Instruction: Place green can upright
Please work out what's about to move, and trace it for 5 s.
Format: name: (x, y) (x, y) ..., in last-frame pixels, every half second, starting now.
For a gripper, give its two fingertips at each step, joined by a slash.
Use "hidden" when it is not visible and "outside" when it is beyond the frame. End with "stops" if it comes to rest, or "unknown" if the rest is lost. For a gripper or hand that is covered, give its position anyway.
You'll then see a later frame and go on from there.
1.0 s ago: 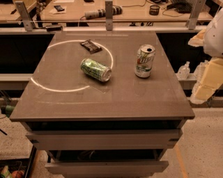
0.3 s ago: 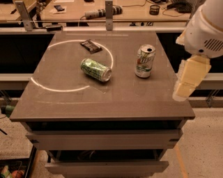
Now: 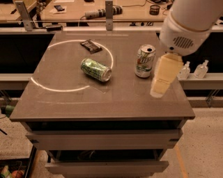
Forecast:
green can: (96, 70) (96, 70) (96, 70) (96, 70) (96, 70) (96, 70) (96, 70) (96, 70) (96, 71) (96, 67) (95, 61)
robot gripper: (156, 95)/(160, 38) (131, 85)/(138, 32) (108, 76)/(118, 26) (92, 76)/(109, 30) (84, 80)/(109, 41) (82, 81)/(107, 46) (81, 83)/(105, 52) (82, 82)/(102, 57) (89, 79)/(99, 63) (89, 74)/(99, 60) (89, 68)/(98, 55)

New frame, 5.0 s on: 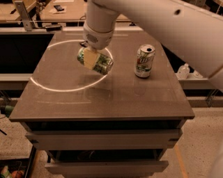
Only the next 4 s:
green can: (95, 61) (94, 59) (94, 62) (100, 70) (101, 72) (101, 71) (101, 69) (98, 75) (98, 77)
robot gripper: (89, 68)/(98, 55) (87, 67)/(95, 53) (87, 70)/(94, 56) (93, 77)/(99, 63) (94, 78)/(101, 64) (94, 77)/(101, 63) (94, 75)/(101, 63) (91, 80)/(98, 67) (91, 82)/(99, 70)

